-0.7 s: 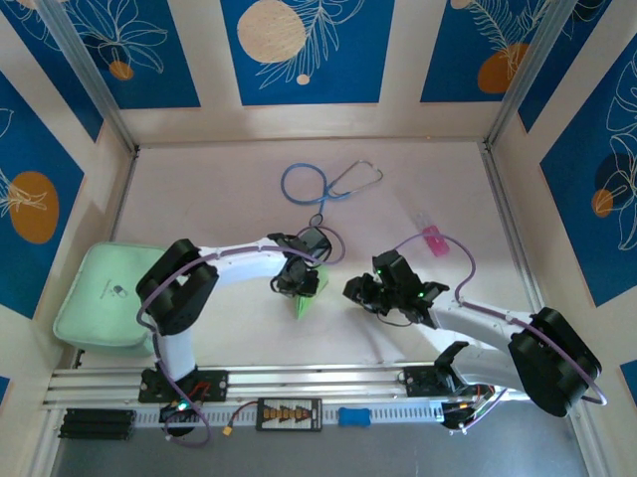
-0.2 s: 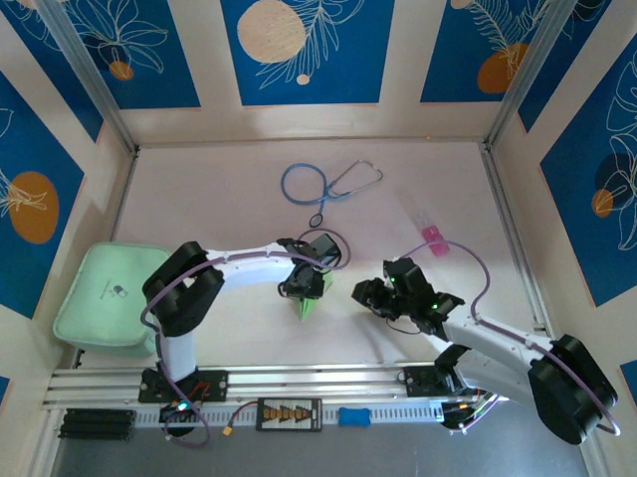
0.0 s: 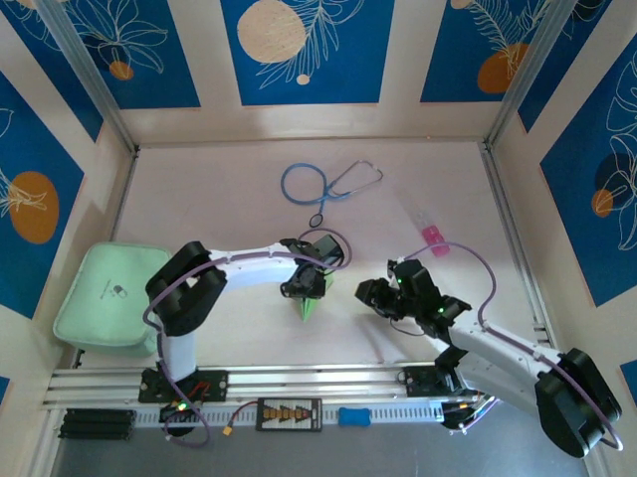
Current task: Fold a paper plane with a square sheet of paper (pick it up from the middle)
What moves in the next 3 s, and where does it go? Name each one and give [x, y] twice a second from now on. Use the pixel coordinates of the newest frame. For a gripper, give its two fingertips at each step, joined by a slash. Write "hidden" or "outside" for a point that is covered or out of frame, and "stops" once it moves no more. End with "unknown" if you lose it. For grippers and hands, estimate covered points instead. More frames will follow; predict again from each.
robot's left gripper: [301, 292]/[312, 293] [302, 292]/[314, 293] [298, 289]/[318, 288] [265, 263]/[296, 262] [202, 243]/[238, 241] [192, 223]/[228, 224] [185, 223]/[219, 223]
robot's right gripper: [357, 291]/[364, 296] [361, 293]/[368, 298] [365, 293]/[374, 299] [391, 262]/[412, 271] [409, 247]/[438, 249] [401, 231]/[428, 228] [403, 224]/[435, 223]

